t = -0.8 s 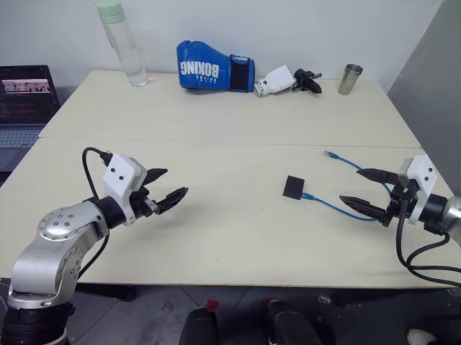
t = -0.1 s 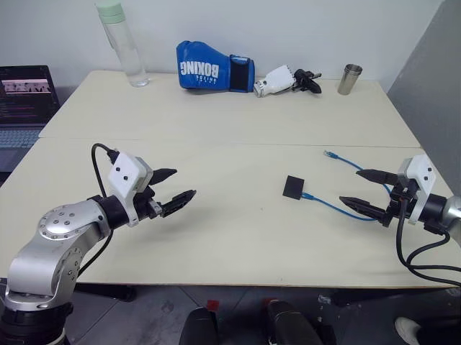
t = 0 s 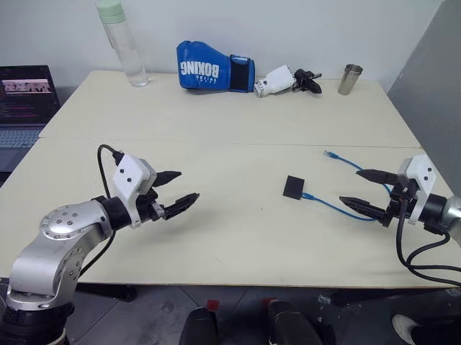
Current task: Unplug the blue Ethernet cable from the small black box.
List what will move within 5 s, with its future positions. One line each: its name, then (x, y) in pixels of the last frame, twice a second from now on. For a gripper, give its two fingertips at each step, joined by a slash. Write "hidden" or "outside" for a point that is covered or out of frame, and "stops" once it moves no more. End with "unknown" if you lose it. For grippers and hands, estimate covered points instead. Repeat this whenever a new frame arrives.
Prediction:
small black box: (293, 188) (293, 188) (293, 188) (293, 188) (285, 180) (264, 177) (248, 178) (242, 179) (238, 180) (238, 183) (239, 185)
blue Ethernet cable: (354, 189) (354, 189) (354, 189) (354, 189) (347, 184) (330, 178) (319, 176) (316, 177) (314, 178) (311, 182) (310, 183)
left gripper: (181, 173)/(200, 194) (208, 184)/(222, 208) (226, 191)/(237, 218) (228, 193)/(238, 220) (228, 184)/(240, 205) (233, 176)/(243, 190) (240, 173)/(247, 185) (242, 174)/(247, 184) (240, 176)/(243, 184) (240, 178)/(242, 189) (240, 180)/(242, 192)
right gripper: (356, 172)/(339, 198) (335, 180)/(320, 203) (318, 185)/(307, 205) (308, 190)/(303, 202) (296, 183)/(295, 190) (277, 178)/(277, 184) (262, 177)/(263, 184) (262, 179)/(264, 192) (267, 182)/(271, 205) (263, 176)/(263, 198) (254, 178)/(251, 198)

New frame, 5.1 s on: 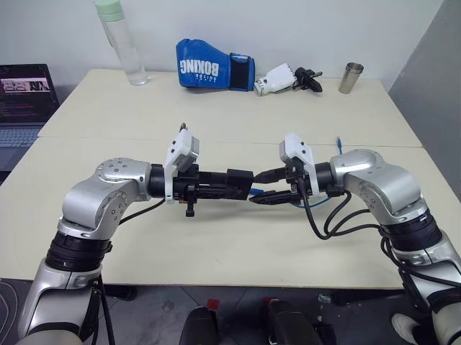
small black box: (239, 185) (238, 185) (240, 185) (240, 184) (232, 181) (219, 177) (211, 175) (184, 157) (168, 167) (167, 171) (164, 172)
blue Ethernet cable: (310, 183) (310, 184) (310, 184) (310, 185) (314, 188) (327, 189) (348, 181) (350, 180) (355, 180) stops
left gripper: (241, 180)/(242, 192) (240, 180)/(241, 192) (241, 180)/(243, 193) (241, 180)/(242, 192) (233, 176)/(234, 188) (221, 173)/(223, 184) (213, 172)/(217, 181) (184, 153)/(190, 160) (165, 165)/(172, 170) (160, 169)/(177, 176) (157, 170)/(182, 178)
right gripper: (252, 180)/(249, 199) (251, 179)/(249, 198) (252, 178)/(249, 198) (251, 185)/(248, 195) (260, 192)/(258, 198) (281, 192)/(279, 197) (304, 168)/(301, 175) (285, 142)/(271, 167) (241, 152)/(229, 180) stops

